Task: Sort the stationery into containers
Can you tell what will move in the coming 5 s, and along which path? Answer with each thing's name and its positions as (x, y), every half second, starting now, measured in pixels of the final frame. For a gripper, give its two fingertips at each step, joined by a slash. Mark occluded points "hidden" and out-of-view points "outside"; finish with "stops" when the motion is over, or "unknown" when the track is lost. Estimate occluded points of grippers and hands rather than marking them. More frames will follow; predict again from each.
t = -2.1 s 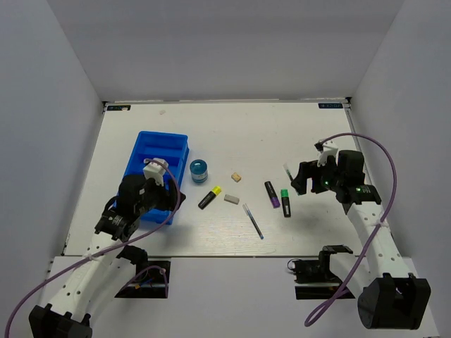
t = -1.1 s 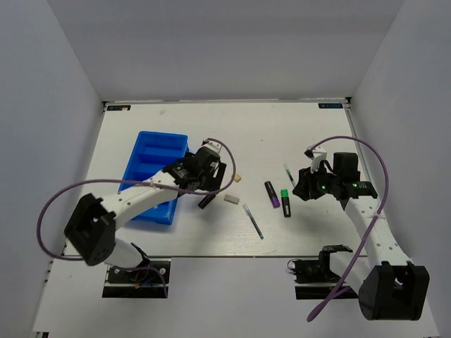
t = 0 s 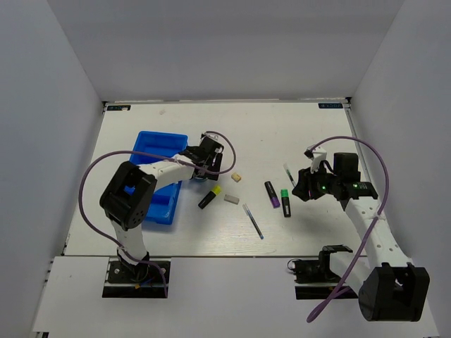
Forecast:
round blue jar: (199, 171) (203, 169) (190, 134) (163, 130) (163, 133) (163, 138) (165, 144) (156, 145) stops
robot's left gripper: (191, 170)/(210, 174) (195, 167)/(212, 171) (168, 122)/(186, 120) (154, 136)/(171, 132) (155, 138)/(171, 134) (155, 142)/(171, 138) (154, 143)/(173, 139) (180, 142)/(182, 142) (221, 189)/(225, 190) (203, 194)/(216, 200) (204, 197)/(210, 200)

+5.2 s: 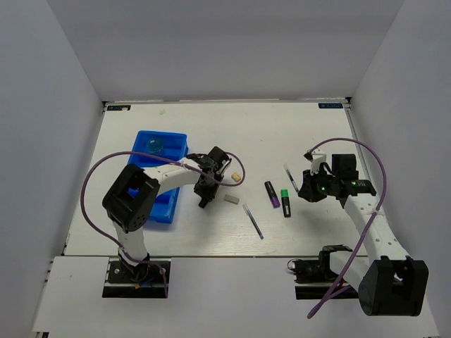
yellow-capped highlighter: (208, 196) (193, 179) (159, 164) (151, 156) (152, 158) (152, 168) stops
green-capped highlighter: (285, 203) (285, 203) (285, 203) (285, 203) (285, 203) (285, 203) (285, 203) (286, 202) (288, 202) (286, 195) (250, 149)
robot's left gripper: (205, 197)/(209, 199) (188, 168)/(194, 169) (151, 165)/(155, 160) (153, 161)/(153, 155) (153, 159)/(154, 148) (172, 143)/(172, 143) (235, 191)/(235, 191) (228, 189)/(244, 194) (194, 197)/(212, 203) (175, 206)/(194, 211) (169, 190)/(186, 199)
robot's right gripper: (299, 194)/(300, 193) (299, 194)/(300, 193) (299, 193)/(300, 193) (299, 193)/(301, 193) (299, 193)/(301, 193) (299, 193)/(300, 193) (300, 193)/(300, 193) (288, 200)/(293, 199) (284, 203)/(292, 200) (283, 198)/(288, 196) (248, 146)/(250, 142)

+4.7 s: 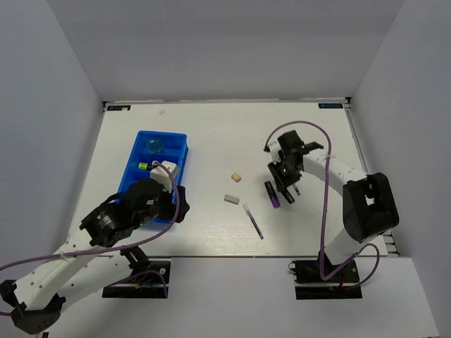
green-capped highlighter: (285, 192) (224, 142) (165, 147) (161, 150) hidden hidden hidden hidden hidden hidden hidden
robot's left gripper: (170, 199)/(189, 206) (169, 188)/(186, 197) (170, 183)/(187, 193) (172, 185)/(190, 195) (174, 186)/(191, 195) (190, 192)/(190, 192) (218, 194)/(230, 196) (259, 190)/(272, 188) (267, 193)/(280, 190) (268, 200)/(280, 197) (252, 208)/(264, 206)
robot's right gripper: (279, 189)/(283, 187) (217, 142)/(219, 138) (159, 146)/(160, 142) (152, 153)/(153, 149) (160, 162)/(162, 153) (170, 129)/(170, 129) (286, 164)/(286, 164) (305, 176)/(307, 176) (314, 173)/(316, 173) (318, 172)/(321, 172) (320, 171)/(322, 171)

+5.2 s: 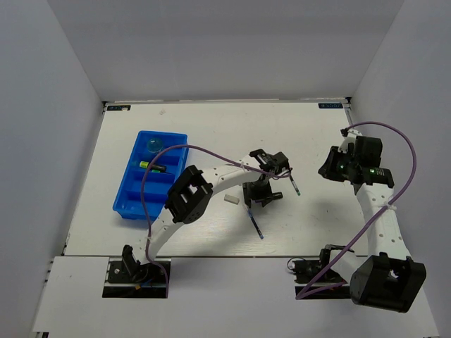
purple-capped highlighter: (269, 197) (269, 198) hidden (267, 195) (265, 194) (248, 202) hidden hidden hidden hidden (162, 165)
robot's left gripper: (250, 206)/(262, 205) (242, 199)/(254, 208) (257, 191)/(264, 205) (258, 189)/(265, 203) (259, 197)/(262, 202) (242, 202)/(246, 208) (195, 171)/(202, 173) (161, 168)/(165, 162) (161, 165)/(162, 158) (160, 166)/(162, 152) (169, 143)/(169, 143)
robot's right gripper: (320, 171)/(322, 171) (319, 170)/(322, 171) (319, 172)/(322, 173) (321, 172)/(323, 172) (321, 172)/(324, 173) (321, 172)/(323, 173) (318, 173)/(321, 174) (317, 174)/(320, 175) (316, 174)/(320, 175) (313, 175)/(321, 177) (303, 178)/(303, 178)

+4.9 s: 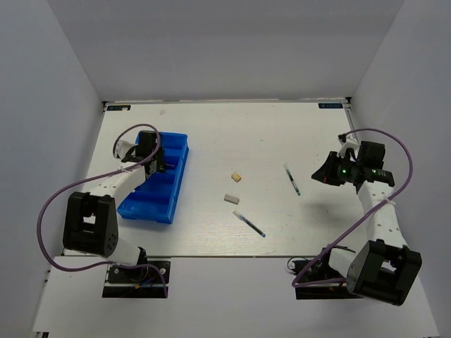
small tan eraser: (236, 177) (236, 177) (236, 177) (238, 176) (220, 174) (172, 175) hidden hidden hidden hidden hidden
robot's left gripper: (160, 153)/(161, 153) (202, 176)/(218, 177) (175, 201)/(192, 208) (173, 207)/(190, 214) (172, 192)/(190, 200) (174, 185)/(191, 193) (173, 188)/(189, 195) (184, 195)/(184, 195) (203, 200)/(215, 208) (222, 187)/(233, 202) (223, 186)/(230, 202)
robot's right gripper: (312, 176)/(312, 176) (263, 180)/(272, 175) (232, 177)/(241, 168) (235, 177)/(238, 175) (211, 164)/(212, 162) (161, 173)/(162, 171) (156, 177)/(158, 170) (167, 160)/(167, 160) (266, 169)/(267, 169) (282, 192)/(282, 192) (287, 188)/(287, 188)

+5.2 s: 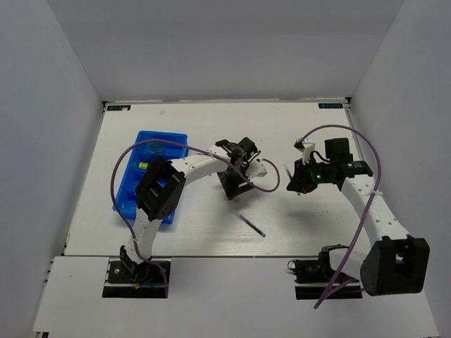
grey rectangular eraser: (232, 199) (232, 199) (224, 197) (218, 194) hidden (154, 179) (153, 183) hidden hidden hidden hidden
thin green pen: (292, 180) (292, 180) (292, 180) (292, 180) (292, 180) (292, 180) (292, 180) (292, 180) (292, 180) (289, 180) (271, 180)
robot's left gripper: (224, 184)/(231, 199) (227, 192)/(232, 203) (228, 200)/(229, 203) (194, 164)/(195, 165) (158, 171)/(159, 171) (154, 180)/(161, 178) (159, 176)/(159, 176) (190, 194)/(207, 197) (189, 205)/(206, 209) (183, 203)/(201, 206) (199, 172)/(215, 180)
robot's right gripper: (287, 187)/(287, 187) (288, 186)/(288, 186) (289, 186)/(289, 186) (288, 186)/(288, 186) (287, 186)/(287, 186) (286, 188)/(291, 185) (296, 186)/(302, 184) (293, 170)/(298, 167) (289, 177)/(294, 175) (293, 178)/(293, 178) (256, 172)/(256, 172)

